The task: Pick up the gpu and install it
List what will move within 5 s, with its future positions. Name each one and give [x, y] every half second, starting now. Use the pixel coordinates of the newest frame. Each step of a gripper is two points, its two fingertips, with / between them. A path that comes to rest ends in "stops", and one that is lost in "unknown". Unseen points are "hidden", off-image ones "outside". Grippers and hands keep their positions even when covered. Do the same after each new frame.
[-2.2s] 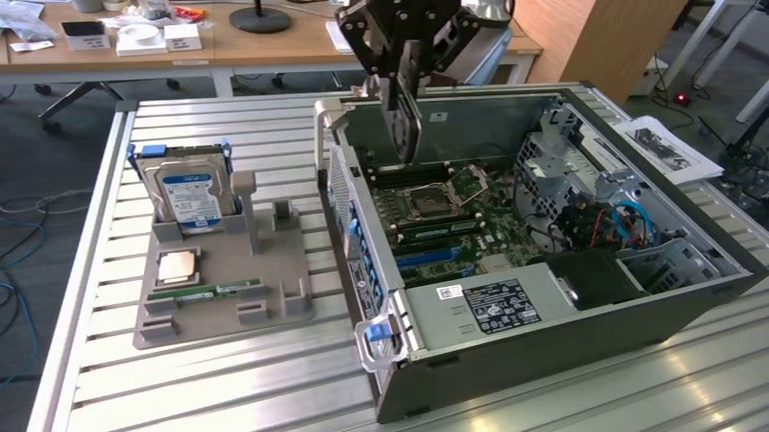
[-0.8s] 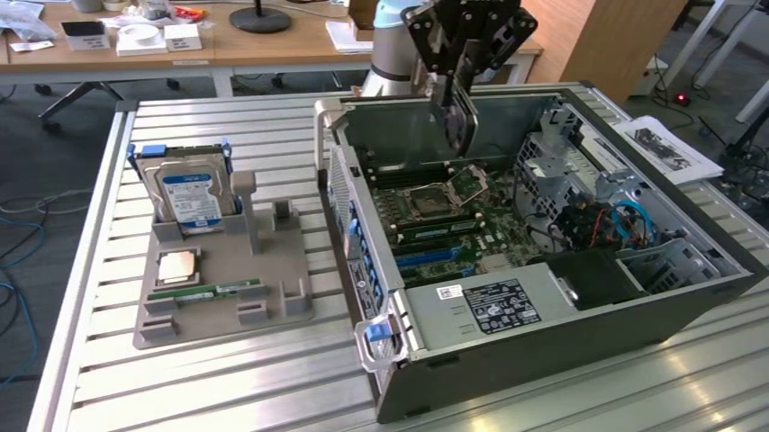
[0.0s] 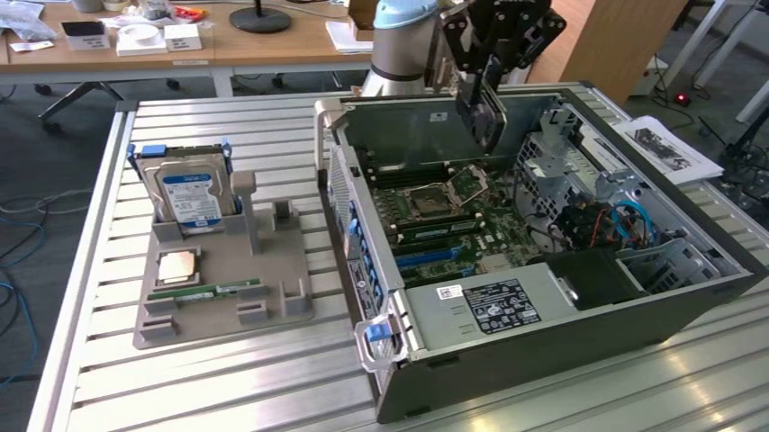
graphics card: [479, 100] [496, 98] [507, 96] [519, 96] [529, 94] [534, 94] [538, 94] [540, 93] [543, 92] stops
gripper: [483, 99]/[470, 100] [498, 98]/[485, 98] [512, 97]/[499, 97] [525, 96]/[512, 96] [536, 95]/[523, 96] [543, 94]/[531, 95] [544, 94]/[532, 95] [545, 94]/[533, 95] [550, 94]/[538, 95] [554, 94]/[542, 94] [556, 94]/[544, 94]

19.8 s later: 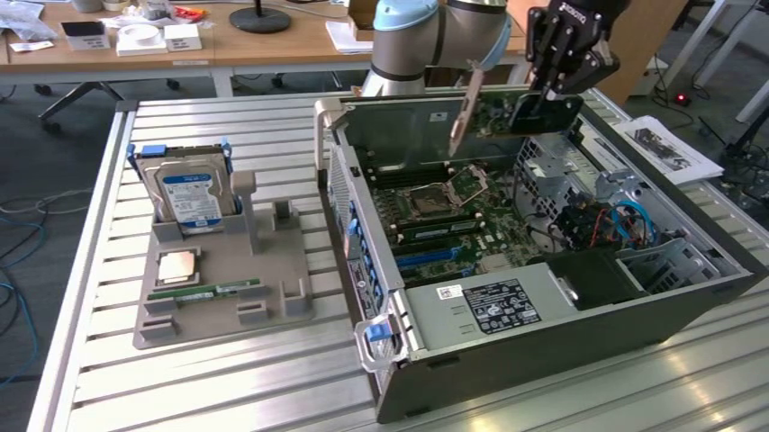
graphics card: [520, 114] [515, 117] [510, 122] [506, 126] [505, 128] [504, 129] [501, 133] [496, 138] [491, 143] [487, 148] [483, 151]
gripper: [532, 105]/[539, 113] [528, 107]/[535, 116] [522, 113]/[529, 121] [518, 117]/[525, 126] [517, 120]/[523, 129] [517, 120]/[523, 129] [514, 122]/[520, 131] [509, 128]/[515, 136] [504, 133]/[511, 142] [499, 139]/[505, 148] [494, 144]/[499, 153]

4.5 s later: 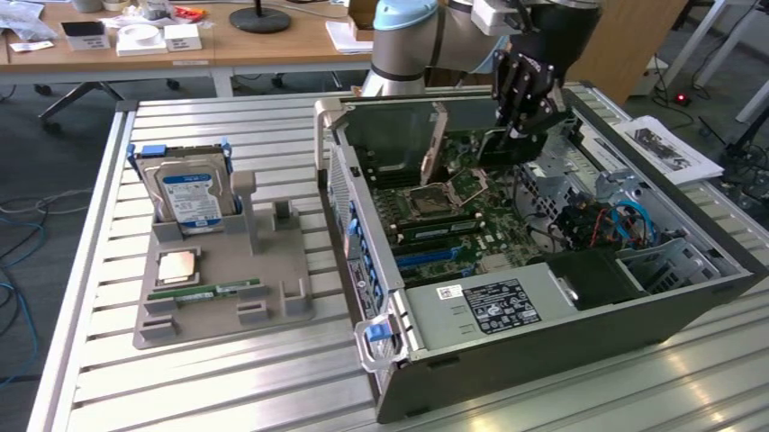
graphics card: [487, 148] [483, 151] [480, 155] [479, 159] [478, 162] [477, 166] [475, 169] [473, 172] [471, 174] [470, 177] [469, 180]
gripper: [499, 139]/[505, 148] [494, 144]/[499, 153] [491, 146]/[497, 155] [491, 150]/[497, 158] [491, 153]/[497, 162] [492, 157]/[498, 166] [490, 158]/[496, 167] [487, 162]/[493, 171] [484, 166]/[490, 175] stops

